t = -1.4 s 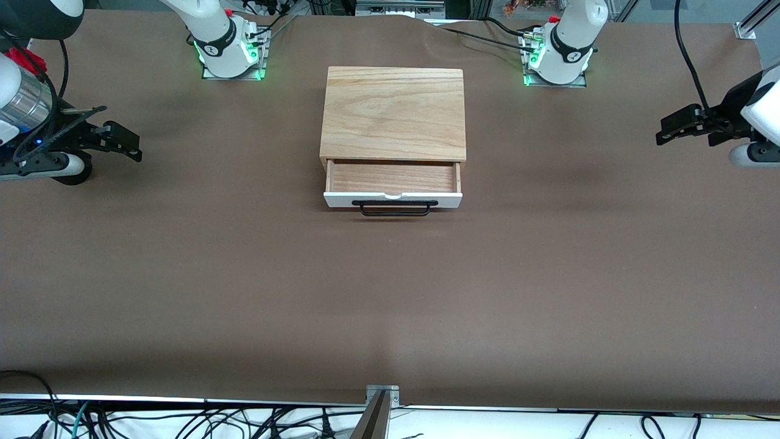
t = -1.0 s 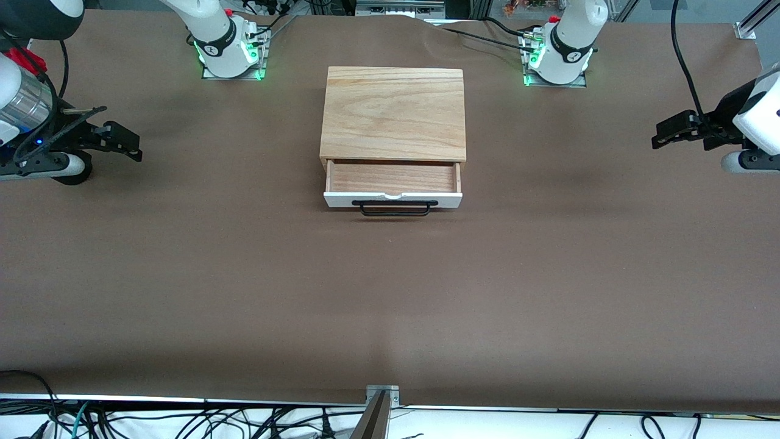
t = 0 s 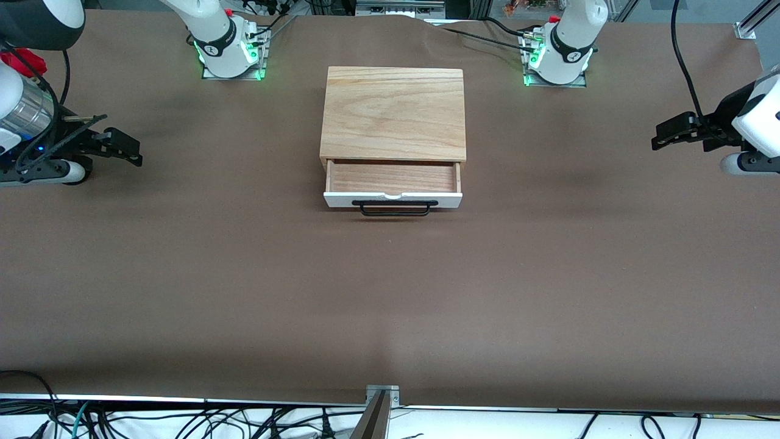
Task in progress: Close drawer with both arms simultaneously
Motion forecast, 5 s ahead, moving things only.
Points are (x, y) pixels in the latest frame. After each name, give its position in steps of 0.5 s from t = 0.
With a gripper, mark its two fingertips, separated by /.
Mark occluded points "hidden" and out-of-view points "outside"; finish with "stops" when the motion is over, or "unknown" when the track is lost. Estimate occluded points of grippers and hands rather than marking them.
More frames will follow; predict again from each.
robot's left gripper: (654, 145)/(702, 146) (653, 146)/(701, 147) (653, 146)/(700, 147) (653, 146)/(700, 147) (653, 147)/(700, 148) (652, 148)/(699, 149) (633, 157)/(678, 159) (542, 197)/(575, 202) (485, 227)/(516, 233) (450, 226)/(479, 231) (428, 213)/(457, 220)
robot's right gripper: (93, 166)/(139, 162) (102, 167)/(146, 164) (117, 169)/(161, 163) (142, 181)/(182, 174) (177, 194)/(213, 186) (242, 235)/(276, 227) (282, 246)/(311, 240) (303, 242)/(330, 237) (315, 233)/(343, 228) (318, 217)/(345, 211) (322, 213)/(349, 207)

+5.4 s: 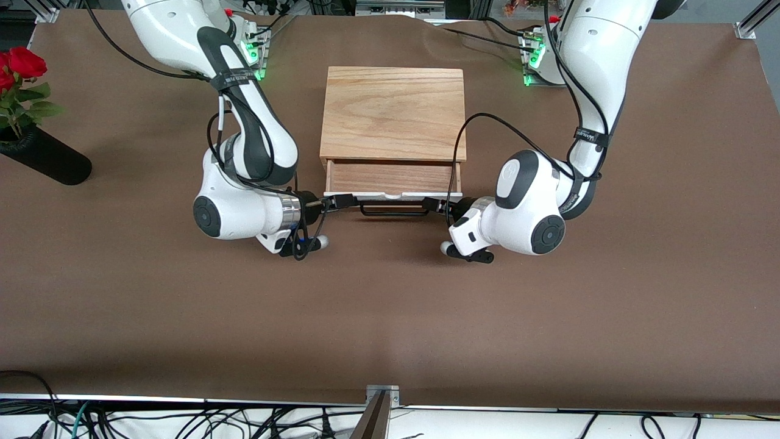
white-fronted wooden drawer: (392, 184) (392, 179) (392, 173) (392, 169) stops
robot's left gripper: (424, 202)/(453, 210) (425, 195)/(454, 203) (425, 187)/(454, 195) (426, 171)/(454, 180) (427, 165)/(455, 174) (425, 163)/(453, 172) (425, 162)/(453, 172) (460, 178)/(491, 189) (555, 216)/(591, 221) (613, 217)/(656, 220) (663, 184)/(718, 184)
robot's right gripper: (328, 209)/(355, 202) (331, 206)/(358, 199) (333, 200)/(360, 192) (334, 185)/(361, 177) (335, 179)/(361, 171) (335, 177)/(361, 169) (312, 191)/(339, 184) (247, 221)/(280, 214) (143, 207)/(183, 201) (70, 157)/(116, 152) (52, 141)/(104, 135)

